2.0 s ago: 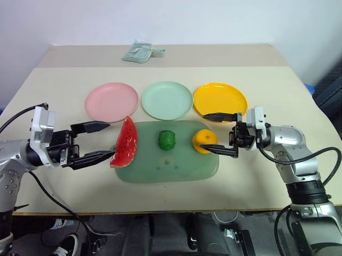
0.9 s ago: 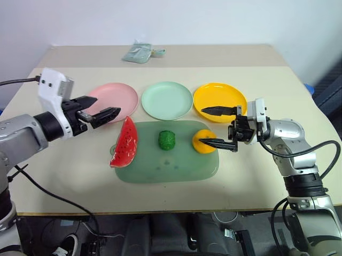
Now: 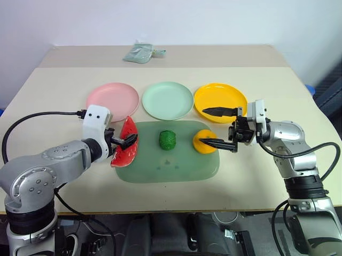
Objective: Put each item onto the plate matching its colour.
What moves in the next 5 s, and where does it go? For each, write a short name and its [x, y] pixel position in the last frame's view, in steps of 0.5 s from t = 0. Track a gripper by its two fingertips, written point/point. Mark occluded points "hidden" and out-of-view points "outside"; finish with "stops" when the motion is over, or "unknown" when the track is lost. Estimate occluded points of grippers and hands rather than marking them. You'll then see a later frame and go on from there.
red watermelon slice: [125, 144] [127, 145] [127, 143] [127, 147] [127, 148] [126, 147] [125, 145] [121, 119] [108, 89] [111, 92] [113, 91]
left gripper: [115, 130]/[137, 135] [122, 137]/[131, 139] [125, 109]/[134, 110] [124, 116]/[134, 118] [122, 121]/[132, 123] [121, 125]/[130, 127] [121, 130]/[129, 131] [119, 108]/[126, 110] [102, 79]/[109, 80] [106, 73]/[119, 77] [118, 71]/[137, 84]
right gripper: [202, 111]/[199, 139] [204, 111]/[200, 140] [203, 110]/[200, 139] [204, 111]/[200, 139] [204, 112]/[200, 140] [204, 111]/[200, 140] [204, 111]/[200, 139] [205, 106]/[199, 134] [202, 86]/[190, 113] [203, 85]/[190, 110] [199, 90]/[188, 116]

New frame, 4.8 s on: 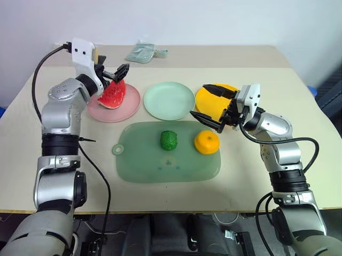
bumpy green fruit: [169, 140] [167, 140] [171, 140] [170, 140] [170, 139] [171, 138] [172, 137] [171, 137] [169, 106] [167, 92] [166, 100]
left gripper: [105, 57]/[129, 65] [137, 94]/[149, 114] [154, 114]/[162, 138] [170, 122]/[176, 143] [180, 130]/[183, 140] [178, 119]/[183, 130] [172, 117]/[179, 135] [171, 127]/[177, 145] [167, 98]/[178, 109] [164, 81]/[180, 90] [164, 90]/[175, 106]
right gripper: [203, 86]/[190, 111] [194, 96]/[185, 124] [192, 93]/[184, 119] [202, 105]/[197, 132] [208, 111]/[205, 139] [208, 110]/[204, 138] [207, 109]/[203, 137] [207, 108]/[203, 136] [209, 102]/[202, 128] [211, 97]/[200, 121] [210, 106]/[201, 129]

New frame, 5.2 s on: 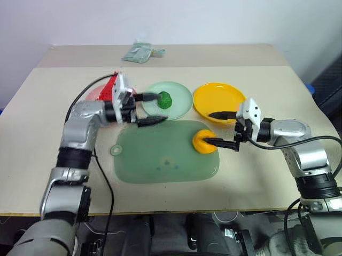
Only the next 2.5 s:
orange fruit: [205, 141] [206, 141] [204, 135] [211, 114] [219, 109] [222, 107]
left gripper: [162, 96]/[168, 117] [160, 126]/[161, 153] [158, 129]/[160, 155] [157, 117]/[163, 141] [157, 112]/[165, 135] [152, 109]/[160, 132]
right gripper: [208, 115]/[203, 139] [205, 127]/[201, 150] [205, 123]/[199, 143] [213, 97]/[201, 117] [217, 84]/[203, 106] [214, 93]/[203, 117]

